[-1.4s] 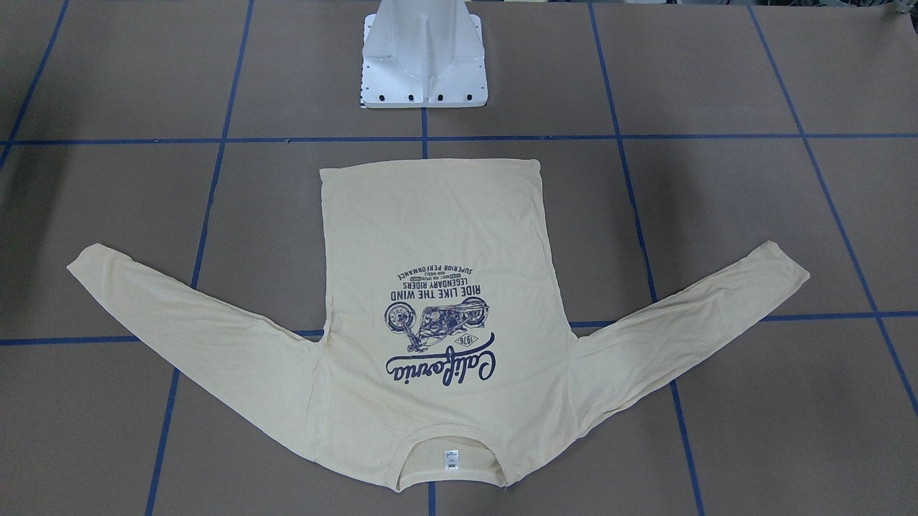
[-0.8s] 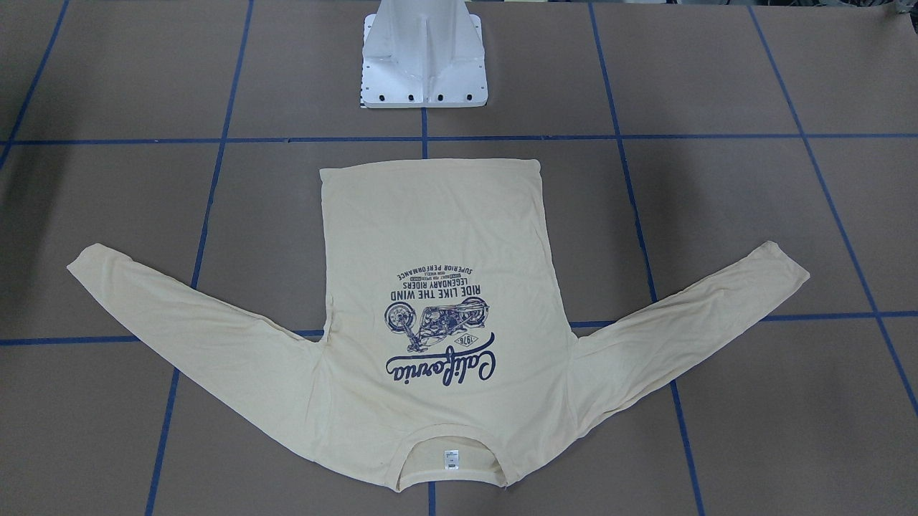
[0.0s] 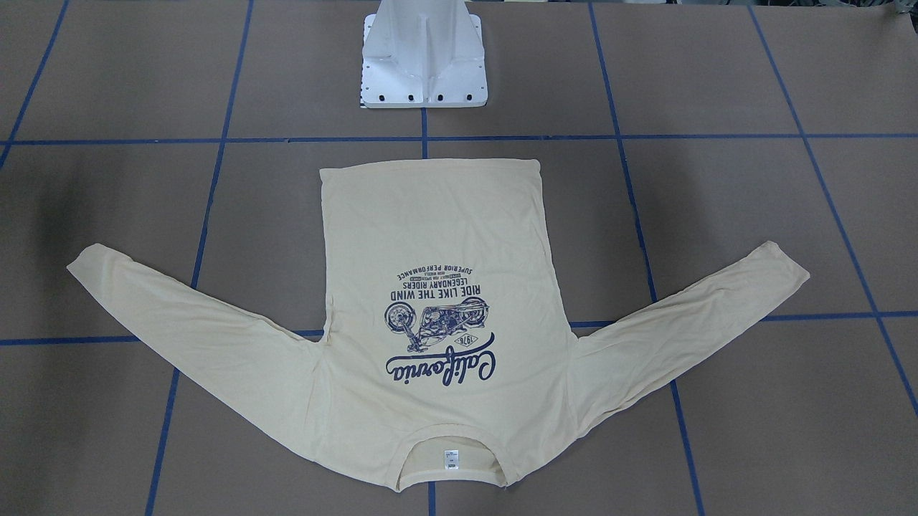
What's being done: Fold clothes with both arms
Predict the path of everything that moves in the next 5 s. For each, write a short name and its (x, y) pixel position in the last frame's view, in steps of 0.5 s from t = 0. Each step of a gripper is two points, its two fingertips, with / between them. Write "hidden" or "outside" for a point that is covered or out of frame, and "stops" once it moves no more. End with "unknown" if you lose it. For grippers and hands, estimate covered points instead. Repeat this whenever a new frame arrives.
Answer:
robot's left gripper: outside outside outside outside outside outside outside/(917, 257) stops
robot's right gripper: outside (55, 323)/outside (80, 285)/(27, 292) (88, 265)/(37, 271) (105, 264)/(54, 270) (107, 260)/(56, 266) (107, 258)/(62, 264) (105, 260)/(76, 264) (101, 260)/(94, 261) (113, 248)/(111, 248) (175, 276)/(172, 276)

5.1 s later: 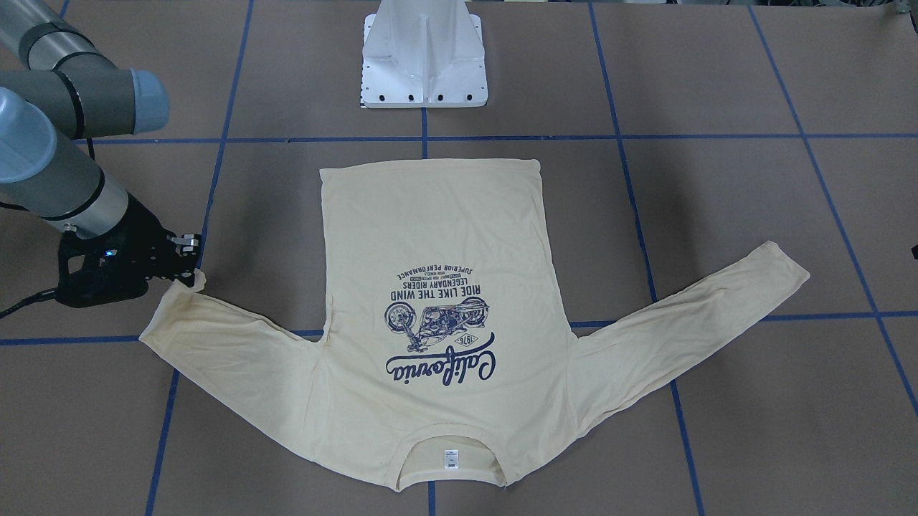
cream long-sleeve shirt: (450, 334) (463, 333) (476, 333) stops
robot's left gripper: outside/(915, 257) outside/(916, 259) outside/(917, 261) outside/(917, 263) outside/(917, 263) outside/(917, 264) outside outside outside outside (912, 300)/(859, 291)
robot's right gripper: (191, 282)/(189, 282) (282, 308)/(279, 309) (407, 348)/(404, 349) (498, 333)/(495, 335) (521, 331)/(518, 332) (518, 331)/(515, 332) (530, 341)/(527, 342) (557, 345)/(553, 346) (608, 329)/(556, 346) (608, 321)/(546, 337) (512, 311)/(447, 321)

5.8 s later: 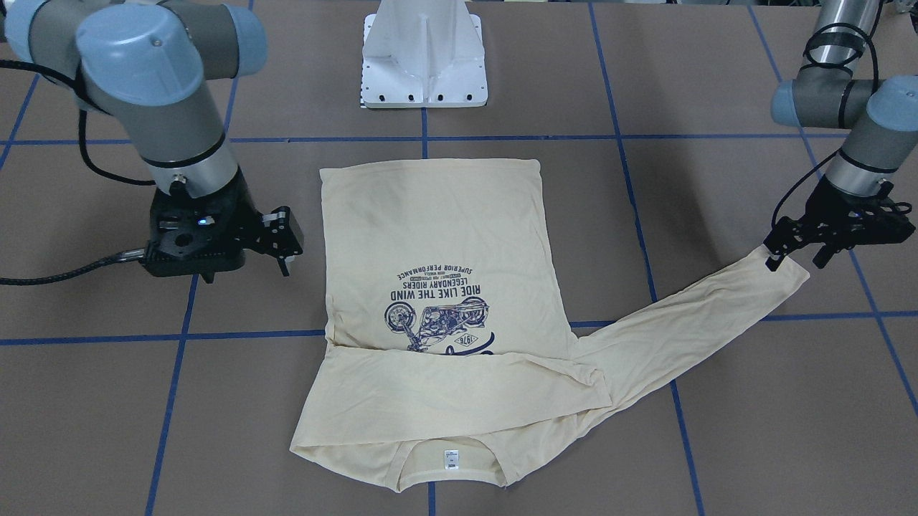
robot's left gripper: (815, 267)/(771, 269) (818, 260)/(774, 264) (813, 261)/(774, 265) (809, 263)/(774, 266) (804, 264)/(773, 267) (800, 265)/(775, 268) (797, 265)/(776, 267) (784, 267)/(783, 267) (761, 254)/(760, 254) (725, 256)/(724, 256) (673, 271)/(672, 271)
robot's right gripper: (289, 272)/(220, 279) (230, 269)/(159, 279) (225, 269)/(154, 279) (224, 266)/(153, 277) (224, 265)/(152, 275) (223, 262)/(152, 273) (219, 257)/(148, 269) (213, 258)/(141, 269) (203, 258)/(131, 268) (184, 260)/(112, 268) (112, 264)/(40, 269)

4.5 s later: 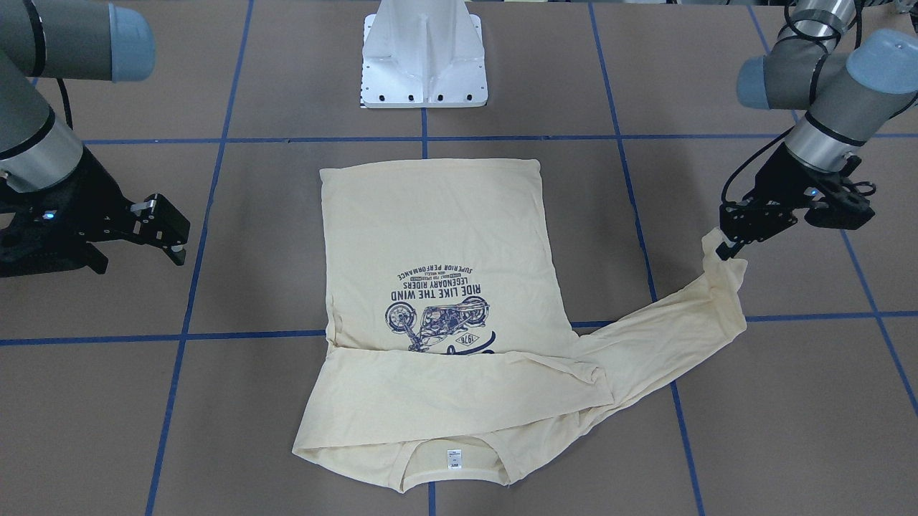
cream long-sleeve shirt: (476, 334) (467, 334) (460, 334) (455, 334) (449, 334) stops
robot's left gripper: (722, 257)/(721, 257) (669, 271)/(668, 271) (549, 274)/(548, 274) (438, 304)/(437, 304) (409, 330)/(408, 330) (386, 337)/(385, 337) (385, 352)/(384, 352) (383, 349)/(354, 345) (409, 346)/(356, 338) (449, 313)/(400, 305) (524, 249)/(476, 237)
robot's right gripper: (180, 260)/(109, 268) (108, 264)/(35, 268) (77, 263)/(4, 267) (70, 265)/outside (71, 265)/outside (72, 266)/outside (74, 268)/(0, 271) (76, 270)/(3, 273) (90, 263)/(20, 268) (133, 241)/(69, 245) (229, 211)/(174, 216)

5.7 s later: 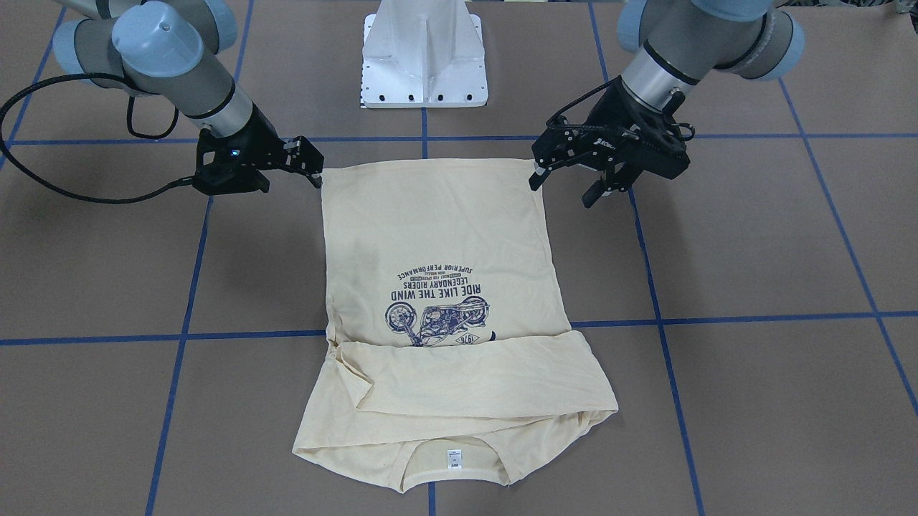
robot's right gripper: (317, 185)/(270, 190) (338, 173)/(293, 178) (349, 169)/(305, 174) (350, 170)/(310, 175) (349, 169)/(314, 173) (348, 169)/(315, 173) (346, 169)/(316, 173) (343, 171)/(315, 173) (340, 172)/(318, 174) (331, 172)/(330, 172) (337, 166)/(336, 166)

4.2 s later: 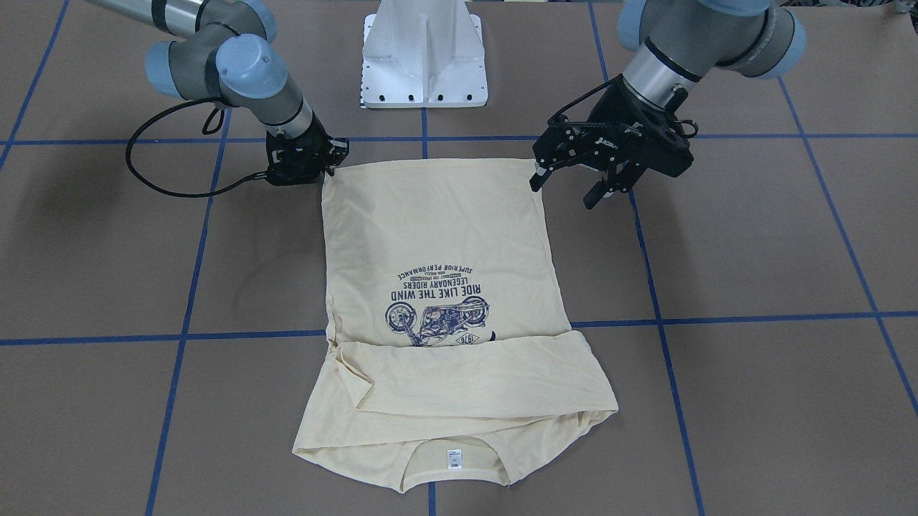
robot's left gripper: (584, 206)/(535, 189) (587, 206)/(537, 189) (592, 192)/(546, 179) (552, 176)/(508, 172) (549, 174)/(506, 173) (551, 176)/(513, 177) (548, 172)/(513, 173) (545, 167)/(513, 168) (544, 166)/(514, 167) (543, 168)/(517, 168) (532, 168)/(524, 168)

